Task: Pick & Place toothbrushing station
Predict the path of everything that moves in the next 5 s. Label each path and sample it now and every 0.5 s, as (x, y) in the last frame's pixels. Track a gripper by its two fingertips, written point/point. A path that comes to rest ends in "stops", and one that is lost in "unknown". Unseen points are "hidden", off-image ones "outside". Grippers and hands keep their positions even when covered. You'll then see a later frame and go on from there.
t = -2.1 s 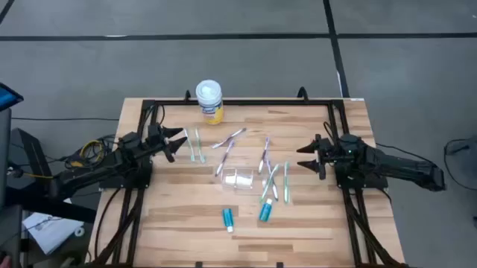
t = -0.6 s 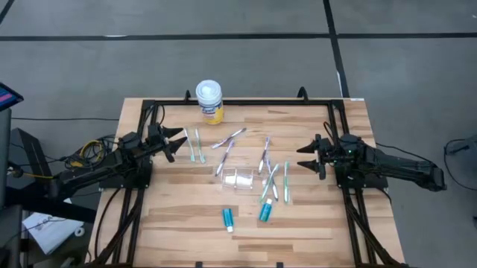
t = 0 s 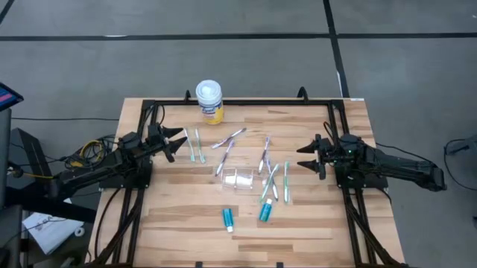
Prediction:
robot's left gripper: (184, 130)/(187, 137) (184, 130)/(187, 137) (183, 129)/(187, 137) (180, 124)/(185, 131) (180, 123)/(184, 129) (178, 121)/(182, 127) (176, 118)/(177, 122) (186, 128)/(185, 131) (217, 159)/(215, 166) (224, 158)/(222, 167) (221, 145)/(221, 154)
robot's right gripper: (297, 163)/(296, 152) (297, 163)/(296, 152) (297, 162)/(296, 152) (297, 163)/(296, 152) (297, 163)/(296, 150) (305, 140)/(303, 131) (320, 124)/(312, 121) (322, 123)/(314, 120) (324, 118)/(316, 114) (307, 134)/(301, 134) (288, 184)/(293, 184)

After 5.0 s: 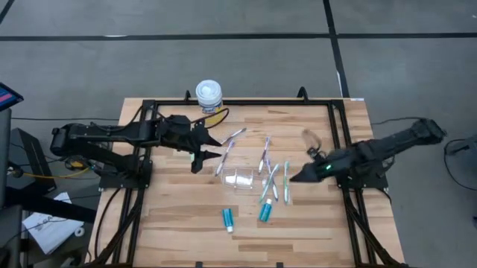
robot's left gripper: (221, 145)/(221, 154) (220, 140)/(220, 149) (214, 136)/(213, 146) (213, 135)/(213, 145) (216, 134)/(216, 144) (217, 135)/(217, 144) (217, 135)/(217, 144) (217, 135)/(217, 144) (217, 136)/(217, 145) (215, 129)/(215, 138) (215, 129)/(216, 139)
robot's right gripper: (288, 184)/(293, 184) (269, 215)/(282, 217) (249, 215)/(263, 216) (259, 215)/(274, 217) (259, 205)/(272, 208) (262, 207)/(271, 209) (265, 205)/(273, 207) (265, 200)/(274, 202) (262, 201)/(269, 203) (263, 201)/(267, 202) (257, 194)/(261, 194)

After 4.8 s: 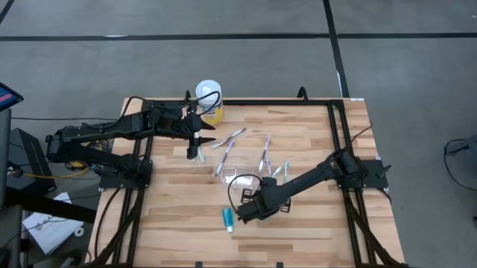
teal toothpaste tube: hidden hidden hidden (244, 152) (235, 160) (235, 166) (238, 167) stops
robot's left gripper: (215, 130)/(215, 139) (216, 129)/(216, 138) (216, 129)/(216, 138) (214, 122)/(215, 131) (215, 113)/(217, 122) (224, 116)/(225, 124) stops
robot's right gripper: (261, 198)/(265, 199) (249, 177)/(253, 177) (244, 145)/(248, 144) (237, 141)/(241, 140) (230, 150)/(234, 148) (232, 158)/(236, 157) (240, 162)/(244, 161) (238, 160)/(242, 159) stops

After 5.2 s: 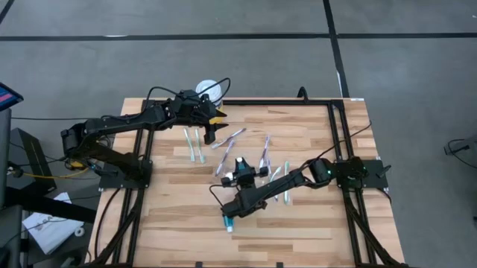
teal toothpaste tube: (241, 165) (241, 167) (242, 171) stops
robot's left gripper: (226, 116)/(228, 124) (227, 116)/(228, 124) (227, 116)/(228, 124) (227, 116)/(229, 124) (217, 140)/(217, 147) (202, 192)/(197, 200) (204, 212)/(197, 219) (225, 226)/(217, 231) (227, 224)/(220, 229) stops
robot's right gripper: (237, 159)/(241, 158) (238, 161)/(242, 160) (233, 162)/(247, 159) (234, 155)/(248, 151) (218, 163)/(233, 154) (220, 165)/(233, 153) (220, 156)/(233, 146) (224, 150)/(236, 138) (224, 149)/(237, 136) (226, 145)/(238, 132) (226, 145)/(238, 132)

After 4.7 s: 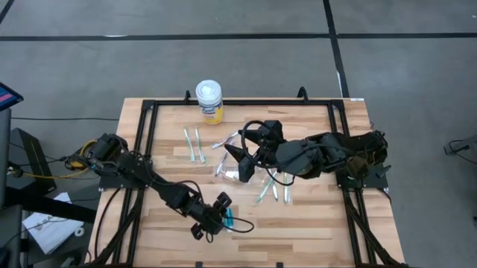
teal toothpaste tube: (228, 220) (228, 220) (231, 219) (233, 219) (233, 218) (233, 219) hidden hidden (242, 208) (239, 169) (238, 160)
robot's left gripper: (228, 218)/(222, 225) (229, 221)/(223, 227) (227, 227)/(220, 231) (236, 224)/(229, 229) (238, 217)/(232, 223) (243, 224)/(236, 230) (241, 222)/(235, 228) (240, 223)/(237, 226) (255, 211)/(252, 216) (243, 156)/(242, 160) (241, 153)/(240, 157)
robot's right gripper: (226, 145)/(238, 132) (226, 145)/(238, 132) (226, 145)/(238, 132) (226, 145)/(238, 132) (225, 145)/(238, 132) (224, 147)/(236, 134) (224, 147)/(236, 134) (224, 147)/(236, 134) (225, 144)/(236, 130) (253, 131)/(263, 114) (250, 135)/(260, 119)

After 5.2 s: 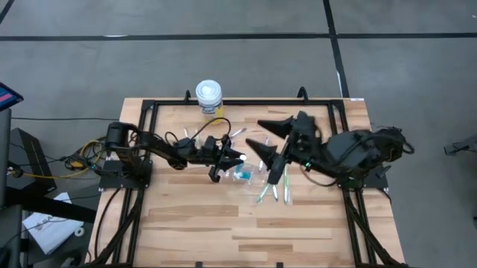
robot's left gripper: (245, 157)/(244, 160) (245, 151)/(245, 155) (251, 160)/(250, 163) (250, 160)/(249, 163) (251, 159)/(248, 167) (246, 154)/(240, 165) (199, 149)/(192, 156) (200, 144)/(196, 151) (203, 138)/(199, 144) (202, 124)/(199, 130) (207, 124)/(205, 129)
robot's right gripper: (247, 139)/(258, 122) (240, 145)/(252, 128) (234, 148)/(246, 130) (234, 149)/(246, 131) (234, 149)/(246, 132) (234, 148)/(246, 131) (246, 128)/(261, 118) (262, 121)/(278, 120) (254, 138)/(265, 140) (262, 135)/(273, 138) (263, 140)/(273, 143)

